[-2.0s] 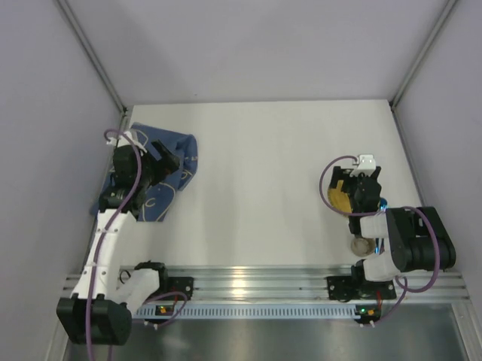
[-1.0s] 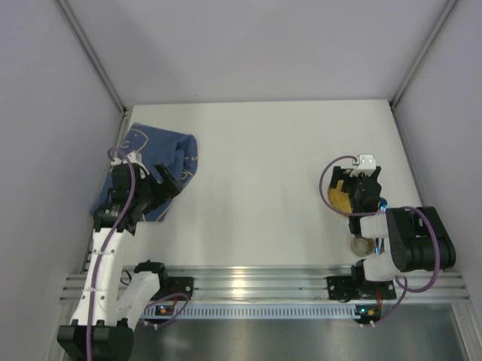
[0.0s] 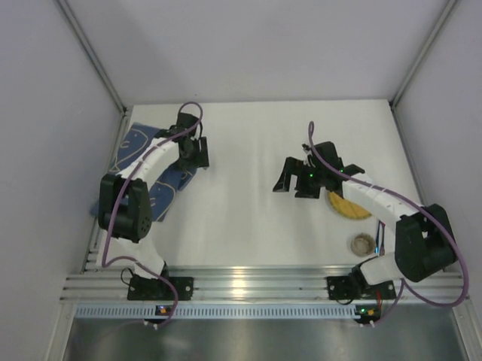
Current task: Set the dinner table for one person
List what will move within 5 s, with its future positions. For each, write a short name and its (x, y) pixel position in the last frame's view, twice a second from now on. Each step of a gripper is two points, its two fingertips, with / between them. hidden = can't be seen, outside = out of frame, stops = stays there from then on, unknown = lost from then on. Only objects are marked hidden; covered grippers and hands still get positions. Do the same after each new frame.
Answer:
blue cloth placemat: (145, 173) (145, 173) (144, 174) (148, 173) (181, 168) (226, 162) (226, 162) (226, 162) (227, 160) (231, 159) (236, 161)
robot's left gripper: (186, 170)/(204, 168) (188, 176)/(204, 174) (180, 175)/(191, 173) (190, 176)/(190, 176) (242, 119)/(246, 114) (239, 148)/(254, 130) (217, 183)/(241, 174) (219, 200)/(243, 197) (221, 204)/(229, 205) (235, 163)/(236, 163) (201, 166)/(220, 165)
robot's right gripper: (274, 189)/(295, 194) (280, 186)/(302, 189) (285, 189)/(307, 191) (284, 190)/(307, 192) (285, 193)/(308, 195) (287, 196)/(309, 198) (277, 196)/(299, 199) (278, 200)/(300, 203) (280, 200)/(303, 203) (262, 200)/(284, 197) (244, 188)/(267, 189)

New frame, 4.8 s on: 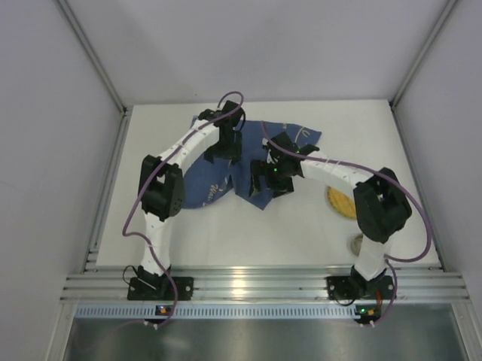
blue cloth placemat: (236, 160) (236, 162) (236, 165) (243, 172) (240, 180) (239, 184) stops
yellow woven plate: (353, 196) (353, 196) (353, 196) (353, 196) (353, 196) (353, 196) (353, 196) (353, 196) (353, 195) (352, 191) (349, 185)
robot's left gripper: (213, 162)/(233, 162) (201, 176)/(220, 174) (179, 167)/(199, 162) (180, 199)/(198, 193) (174, 214)/(192, 208) (171, 219)/(190, 211) (171, 189)/(191, 179) (173, 207)/(191, 197) (172, 210)/(191, 200) (171, 212)/(190, 204) (168, 215)/(188, 207)
robot's right gripper: (250, 196)/(273, 196) (243, 187)/(266, 190) (246, 206)/(257, 208) (279, 219)/(286, 221) (303, 214)/(308, 216) (311, 216)/(315, 217) (336, 162)/(364, 172) (339, 211)/(357, 233) (349, 205)/(360, 229) (352, 201)/(356, 216) (354, 205)/(354, 206)

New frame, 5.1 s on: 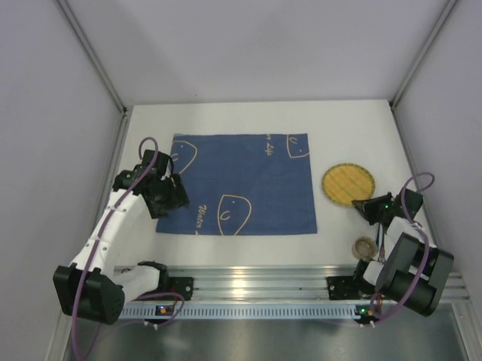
yellow woven plate: (348, 184) (348, 168) (315, 135) (239, 172) (227, 182) (233, 180) stops
blue spoon: (379, 223) (379, 223) (379, 223) hidden hidden hidden hidden (379, 223) (379, 223) (379, 218) (357, 181)
iridescent purple fork: (383, 232) (383, 232) (383, 232) hidden (383, 232) (383, 232) hidden (383, 232) (383, 232) (377, 228) (354, 191)
small beige cup: (364, 248) (364, 248) (364, 248) (364, 248) (364, 248) (364, 248) (364, 248) (364, 248) (364, 248) (361, 245) (340, 220)
robot's left gripper: (168, 215)/(188, 207) (168, 210)/(188, 202) (169, 205)/(189, 197) (155, 203)/(181, 192) (147, 208)/(174, 196) (146, 208)/(174, 197) (147, 208)/(175, 197) (158, 210)/(184, 200) (182, 186)/(205, 178) (193, 184)/(216, 177) (193, 184)/(216, 177)
robot's right gripper: (355, 204)/(356, 204) (365, 185)/(366, 186) (317, 141)/(318, 142) (245, 180)/(245, 180) (245, 185)/(245, 186) (250, 183)/(257, 186) (259, 180)/(272, 185) (359, 193)/(373, 204) (385, 217)/(399, 230) (379, 224)/(381, 227) (355, 187)/(356, 187)

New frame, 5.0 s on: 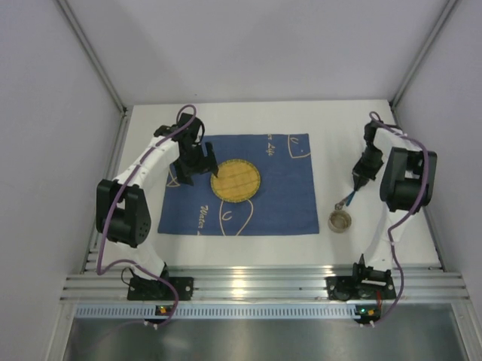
blue spoon: (357, 182) (352, 172) (349, 168) (348, 168) (347, 167) (317, 153) (274, 173) (279, 183) (281, 187) stops
iridescent purple fork: (354, 192) (348, 181) stops
robot's left gripper: (193, 184)/(216, 176) (188, 193)/(211, 185) (189, 191)/(212, 183) (189, 190)/(211, 182) (188, 190)/(211, 183) (188, 190)/(211, 183) (184, 189)/(208, 182) (176, 197)/(200, 188) (177, 198)/(201, 189) (184, 193)/(208, 185) (193, 183)/(216, 175)
robot's right gripper: (357, 189)/(357, 189) (338, 169)/(351, 176) (346, 171)/(347, 171) (345, 171)/(348, 172) (346, 173)/(347, 173) (334, 157)/(335, 158) (275, 178)/(275, 178) (277, 191)/(282, 191) (320, 171)/(335, 176) (340, 173)/(352, 179) (350, 177)/(350, 177)

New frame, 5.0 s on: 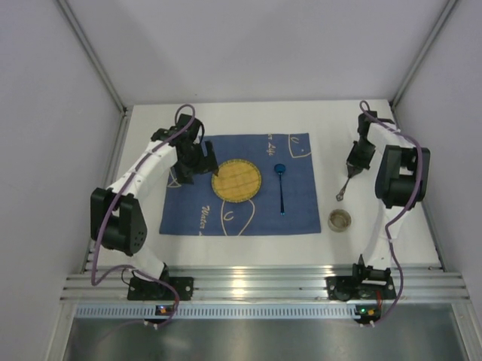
iridescent purple fork: (348, 179) (334, 171) (310, 164) (297, 151) (293, 156) (273, 160) (205, 164) (197, 181) (198, 188) stops
robot's left gripper: (194, 182)/(217, 175) (230, 149)/(253, 145) (258, 158)/(279, 155) (273, 174)/(291, 172) (287, 174)/(295, 172) (277, 176)/(277, 176) (209, 180)/(209, 180) (198, 192)/(199, 192) (181, 202)/(191, 197) (174, 187)/(183, 183) (174, 185)/(182, 182)
robot's right gripper: (350, 177)/(350, 177) (337, 160)/(337, 160) (308, 156)/(308, 157) (298, 152)/(298, 152) (291, 156)/(292, 157) (280, 149)/(295, 159) (297, 158)/(314, 169) (298, 160)/(316, 170) (321, 175)/(341, 185) (345, 203)/(362, 213) (347, 212)/(359, 219)

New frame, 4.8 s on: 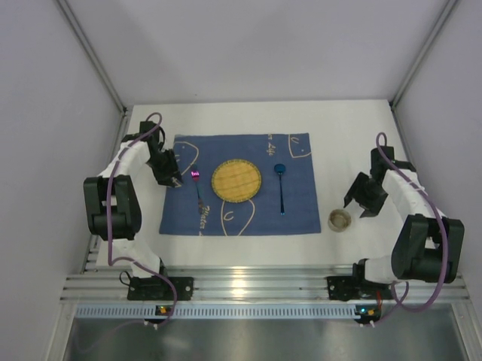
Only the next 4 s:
small beige cup: (340, 220) (340, 220) (335, 193) (305, 162) (292, 149) stops
robot's left gripper: (174, 185)/(182, 182) (175, 185)/(182, 182) (176, 187)/(183, 183) (174, 181)/(182, 177) (170, 184)/(180, 180) (150, 141)/(175, 129) (153, 191)/(179, 189) (155, 176)/(178, 174) (160, 179)/(183, 177)
robot's right gripper: (347, 207)/(361, 216) (344, 222)/(351, 226) (344, 197)/(344, 197) (306, 142)/(306, 142) (289, 149)/(310, 156) (310, 111)/(337, 116) (323, 173)/(351, 176) (337, 175)/(366, 178) (323, 167)/(350, 172)

